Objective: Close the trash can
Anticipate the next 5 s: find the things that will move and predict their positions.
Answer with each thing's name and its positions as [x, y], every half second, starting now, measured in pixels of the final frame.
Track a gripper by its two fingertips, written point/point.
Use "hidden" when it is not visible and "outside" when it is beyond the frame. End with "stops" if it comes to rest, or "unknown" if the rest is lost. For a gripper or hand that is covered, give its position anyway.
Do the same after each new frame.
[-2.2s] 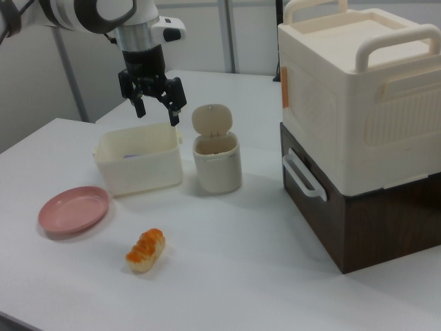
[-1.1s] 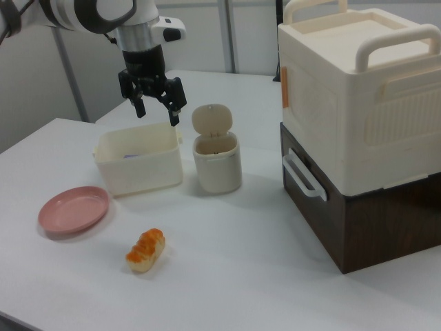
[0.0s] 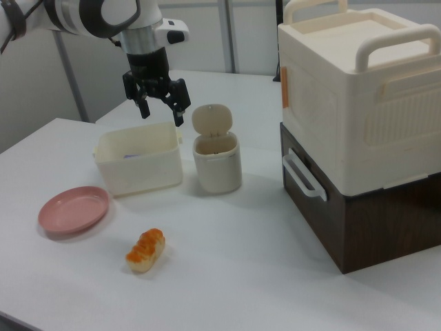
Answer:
small white trash can: [216, 150] [216, 150] [216, 150] [216, 150] [216, 150] [216, 151] [216, 151] [216, 151] [217, 154] [217, 157] [217, 161]
gripper: [180, 125]/[149, 118] [179, 125]/[149, 119] [181, 114]/[177, 113] [202, 117]/[201, 117] [214, 103]/[214, 103] [211, 94]/[211, 93] [208, 98]/[208, 98] [212, 107]/[212, 107] [212, 114]/[212, 114] [217, 120]/[217, 120] [220, 137]/[220, 137]

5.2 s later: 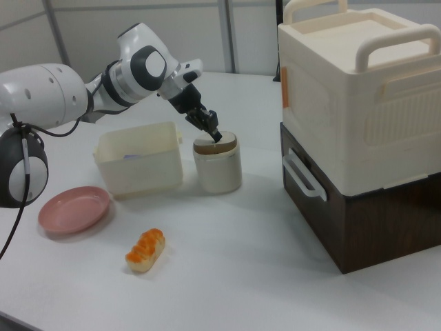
gripper: [220, 139]/[220, 139] [221, 148]/[221, 148] [221, 150]/[221, 150] [221, 152]/[221, 152] [221, 143]/[220, 143] [224, 128]/[224, 128] [210, 129]/[210, 129] [194, 121]/[190, 120] [197, 119]/[173, 111] [195, 114]/[166, 105] [176, 118]/[146, 110]

